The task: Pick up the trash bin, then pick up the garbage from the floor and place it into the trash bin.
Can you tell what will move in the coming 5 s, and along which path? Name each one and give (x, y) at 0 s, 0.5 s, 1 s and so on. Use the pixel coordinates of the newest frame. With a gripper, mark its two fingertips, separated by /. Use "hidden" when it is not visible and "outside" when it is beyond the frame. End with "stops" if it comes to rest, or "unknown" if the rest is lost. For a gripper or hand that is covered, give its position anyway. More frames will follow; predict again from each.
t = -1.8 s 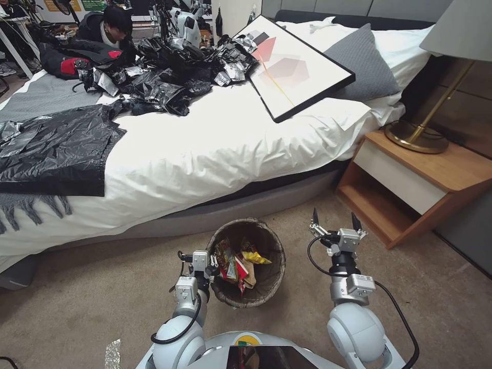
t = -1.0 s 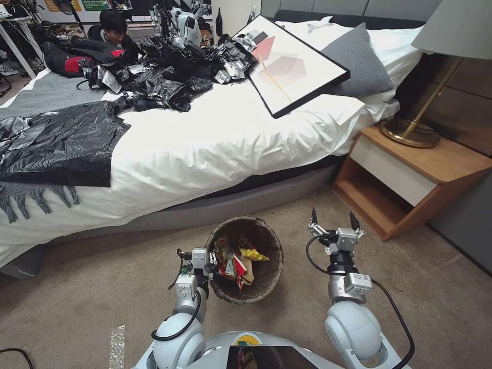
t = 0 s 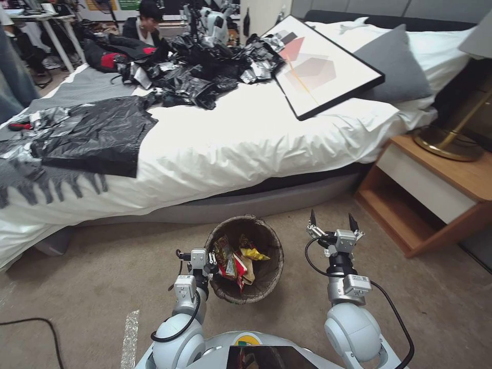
crumpled white tissue: hidden (274, 284) (305, 296) (313, 301) stops
robot's right gripper: (348, 214)/(313, 210) (347, 214)/(312, 210) (347, 214)/(312, 210) (350, 215)/(315, 211) (351, 227)/(318, 222) (337, 255)/(307, 252) (329, 273)/(302, 271) (320, 286)/(294, 283) (323, 293)/(296, 289) (326, 296)/(299, 292) (328, 294)/(302, 290)

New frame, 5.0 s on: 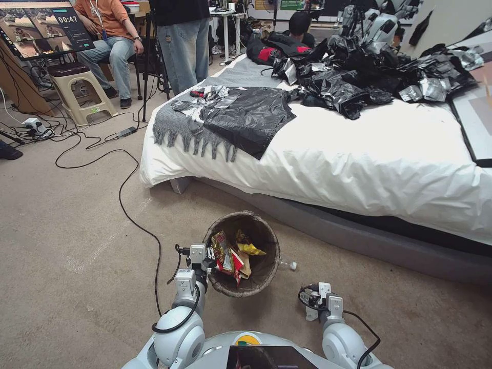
crumpled white tissue: (316, 303) (316, 303) (316, 303) (316, 303) (315, 303) (315, 303) (316, 301) (317, 288) (323, 225) (314, 180) (277, 200)
robot's right gripper: (328, 294)/(302, 290) (329, 296)/(302, 291) (331, 299)/(304, 294) (331, 302)/(305, 296) (329, 306)/(306, 300) (323, 306)/(311, 303) (320, 304)/(314, 302) (318, 300)/(317, 300) (321, 274)/(321, 274) (326, 200)/(326, 200) (283, 184)/(283, 184)

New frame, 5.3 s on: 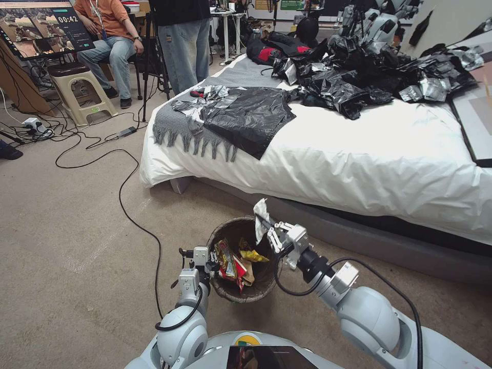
round brown trash bin: (244, 259) (244, 258) (245, 256) (245, 256) (245, 256) (241, 255) (238, 254) stops
crumpled white tissue: (261, 221) (258, 233) (254, 246) (253, 252) (252, 253) (247, 253) (244, 252) stops
clear plastic bottle with green label: (276, 261) (276, 261) (276, 261) (276, 261) (276, 261) (276, 261) (276, 261) (276, 261) (282, 262) (300, 269) (317, 277)
robot's left gripper: (215, 243)/(215, 243) (215, 242)/(215, 242) (215, 240)/(215, 240) (215, 239)/(215, 239) (216, 240)/(216, 240) (212, 239)/(212, 239) (207, 238)/(207, 238) stops
robot's right gripper: (259, 213)/(259, 213) (252, 233)/(252, 233) (247, 249)/(246, 249) (259, 241)/(246, 252) (265, 233)/(240, 252) (304, 186)/(272, 198) (342, 187)/(307, 192) (331, 205)/(299, 210) stops

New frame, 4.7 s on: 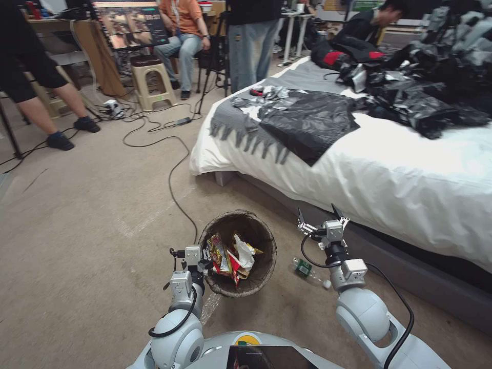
clear plastic bottle with green label: (310, 273) (323, 280) (325, 281) (325, 281) (325, 281) (325, 281) (325, 281) (325, 281) (325, 281) (325, 281) (323, 274)
robot's right gripper: (331, 205)/(299, 209) (334, 205)/(302, 209) (335, 207)/(306, 214) (339, 216)/(317, 229) (337, 233)/(317, 247) (326, 238)/(308, 252) (318, 246)/(301, 260) (319, 258)/(302, 273) (323, 267)/(306, 282) stops

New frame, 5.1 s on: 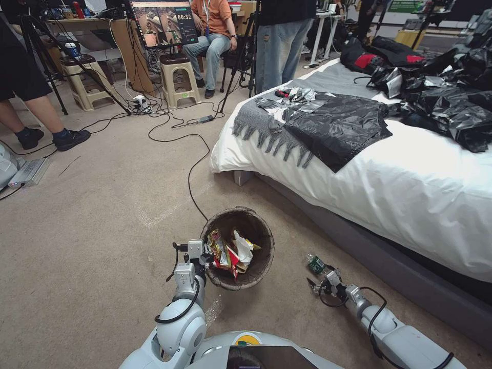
clear plastic bottle with green label: (322, 273) (319, 261) (316, 249) (310, 236) (297, 222) (284, 207) (271, 199) (261, 211) (251, 224) (243, 236) (240, 244)
robot's right gripper: (324, 266)/(308, 280) (320, 265)/(312, 272) (320, 261)/(314, 265) (315, 233)/(308, 237) (308, 215)/(300, 218) (295, 184)/(285, 188) (271, 196)/(262, 202) (249, 221)/(241, 228) (244, 228)/(237, 235) (250, 225)/(232, 241) (252, 222)/(231, 241)

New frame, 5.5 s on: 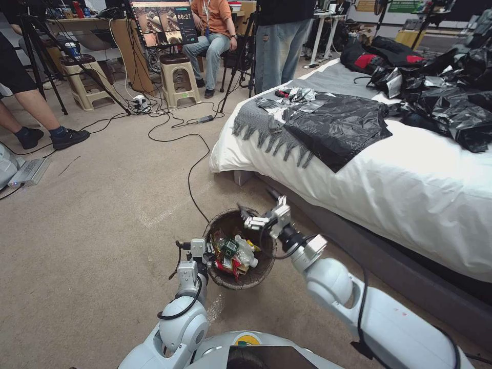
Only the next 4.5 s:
round brown trash bin: (239, 248) (237, 246) (234, 244) (233, 241) (231, 238) (229, 237) stops
crumpled white tissue: (244, 248) (241, 246) (238, 244) (237, 241) (237, 238) (235, 237) stops
clear plastic bottle with green label: (236, 251) (234, 250) (231, 248) (231, 246) (230, 243) (228, 241) stops
robot's left gripper: (210, 233)/(211, 233) (209, 232)/(209, 232) (204, 230)/(204, 230) (203, 228)/(204, 228) (201, 225)/(201, 225) (200, 225)/(200, 225) stops
robot's right gripper: (261, 194)/(235, 211) (304, 163)/(273, 172) (345, 185)/(310, 187) (344, 197)/(309, 198) (344, 195)/(309, 197) (343, 195)/(309, 197) (343, 196)/(309, 197) (341, 197)/(307, 198) stops

